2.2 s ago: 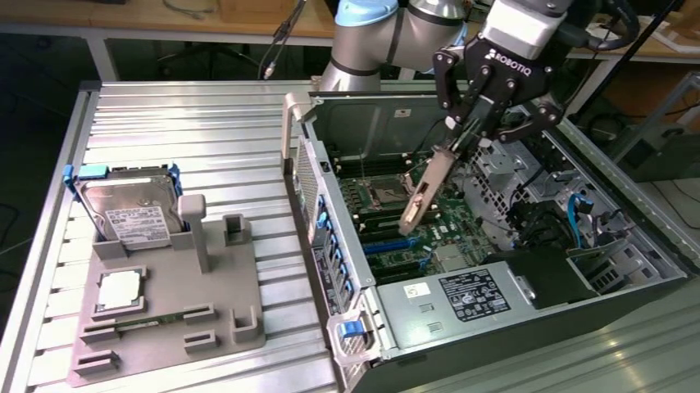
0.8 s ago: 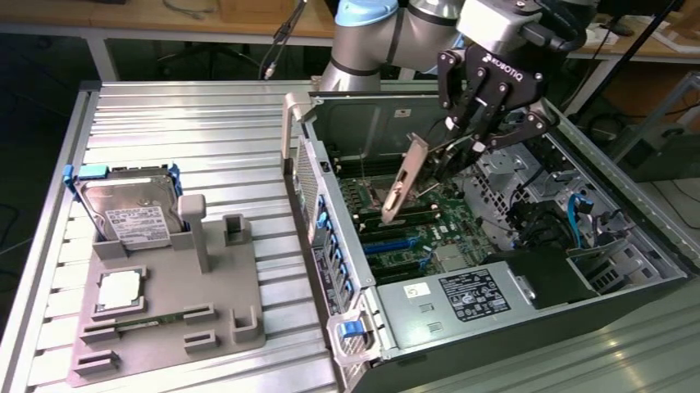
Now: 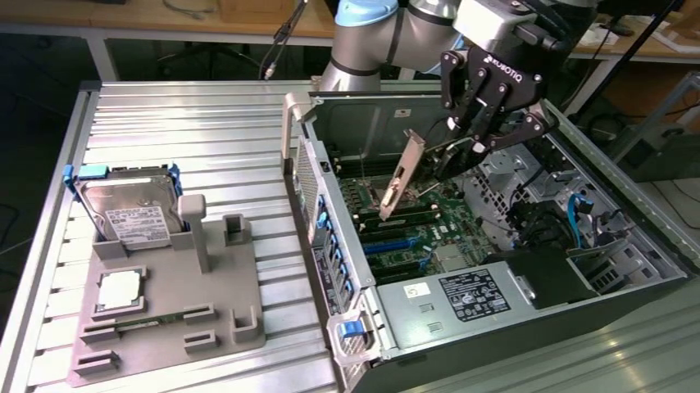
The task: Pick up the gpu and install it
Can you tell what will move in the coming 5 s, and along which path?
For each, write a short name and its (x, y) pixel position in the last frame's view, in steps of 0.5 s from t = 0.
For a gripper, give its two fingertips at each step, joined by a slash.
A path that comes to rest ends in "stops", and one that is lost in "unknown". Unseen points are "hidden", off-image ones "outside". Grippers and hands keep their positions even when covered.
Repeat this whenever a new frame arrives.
gripper: (451, 149)/(462, 159) (452, 149)/(462, 159) (451, 152)/(460, 162) (450, 155)/(458, 165) (449, 156)/(457, 167) (450, 158)/(455, 169) (450, 160)/(455, 171) stops

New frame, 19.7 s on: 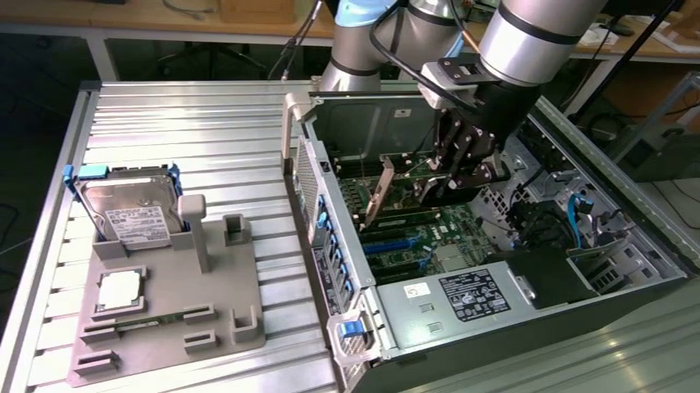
graphics card with metal bracket: (423, 190) (423, 190) (423, 191) (421, 194) (418, 197) (414, 200) (409, 204) (404, 209) (400, 213) (395, 217) (392, 220)
gripper: (438, 182)/(443, 192) (438, 182)/(443, 192) (437, 182)/(444, 192) (437, 183)/(444, 193) (435, 187)/(441, 196) (428, 192)/(434, 202) (420, 197)/(425, 207) (418, 201)/(423, 211) (411, 206)/(416, 216) (407, 209)/(412, 219) (400, 212)/(405, 222)

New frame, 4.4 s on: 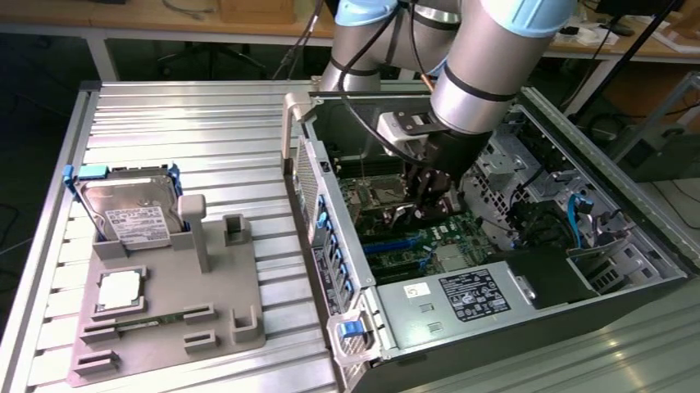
graphics card with metal bracket: (396, 216) (393, 219) (390, 222) (387, 225) (386, 227) (385, 230) stops
gripper: (408, 208)/(413, 218) (400, 212)/(405, 222) (398, 214)/(403, 223) (394, 217)/(399, 227) (394, 222)/(399, 232) stops

